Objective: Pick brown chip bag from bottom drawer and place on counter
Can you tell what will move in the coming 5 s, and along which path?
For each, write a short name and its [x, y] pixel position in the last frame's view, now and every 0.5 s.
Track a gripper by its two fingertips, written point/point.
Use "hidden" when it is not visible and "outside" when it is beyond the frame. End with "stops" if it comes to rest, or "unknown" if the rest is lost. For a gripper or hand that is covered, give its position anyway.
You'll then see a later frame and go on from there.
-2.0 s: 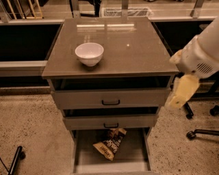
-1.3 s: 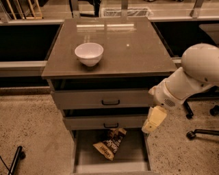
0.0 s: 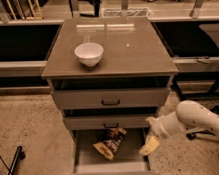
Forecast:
brown chip bag: [111, 143] [111, 143] [111, 143] [111, 143] [111, 143] [111, 143] [111, 143] [111, 143] [111, 143] [110, 143] [106, 142]
robot gripper: [146, 120]/[141, 153] [142, 124]/[136, 157] [139, 124]/[130, 156] [139, 121]/[126, 152] [138, 123]/[125, 152] [135, 128]/[122, 155] [131, 133]/[119, 160] [125, 136]/[115, 163] [118, 139]/[109, 167] [112, 142]/[104, 165] [105, 144]/[100, 156]

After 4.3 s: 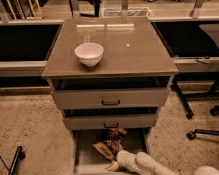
brown chip bag: [111, 143] [108, 142] [106, 142] [107, 143] [109, 145] [118, 146] [126, 143] [126, 138] [128, 128] [137, 112] [146, 95]
robot gripper: [114, 141]/[106, 169] [107, 144]/[101, 158] [104, 144]/[101, 152] [106, 145]/[105, 148] [113, 146]/[113, 149] [127, 148]/[126, 151] [138, 146]/[137, 149] [139, 140]/[138, 144] [141, 128]/[140, 132] [153, 105]/[153, 109] [165, 82]/[165, 87]

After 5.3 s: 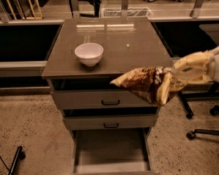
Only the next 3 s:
brown chip bag: [152, 84] [154, 69] [150, 58] [144, 49] [138, 40] [144, 38] [149, 51]
robot gripper: [173, 67]/[173, 72] [175, 51]/[174, 56] [169, 41]/[168, 45] [159, 34]/[158, 38] [149, 27]/[148, 31] [156, 24]/[156, 28] [166, 9]/[156, 35]

